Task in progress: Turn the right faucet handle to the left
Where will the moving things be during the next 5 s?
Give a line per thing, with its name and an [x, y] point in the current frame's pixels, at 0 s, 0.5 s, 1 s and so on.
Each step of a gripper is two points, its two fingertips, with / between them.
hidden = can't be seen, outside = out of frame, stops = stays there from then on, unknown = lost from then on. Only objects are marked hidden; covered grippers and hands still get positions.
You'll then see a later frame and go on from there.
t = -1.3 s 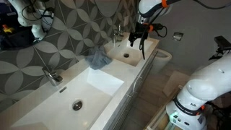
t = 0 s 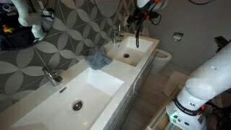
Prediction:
gripper: [137, 25]/[129, 27] [136, 25]/[128, 27] [132, 24]/[126, 24] [125, 24]/[124, 24] [119, 26]/[119, 26] [118, 28]/[118, 28] [119, 30]/[119, 30] [120, 30]/[120, 30] [119, 31]/[119, 31] [117, 31]/[117, 31] [120, 32]/[120, 32]

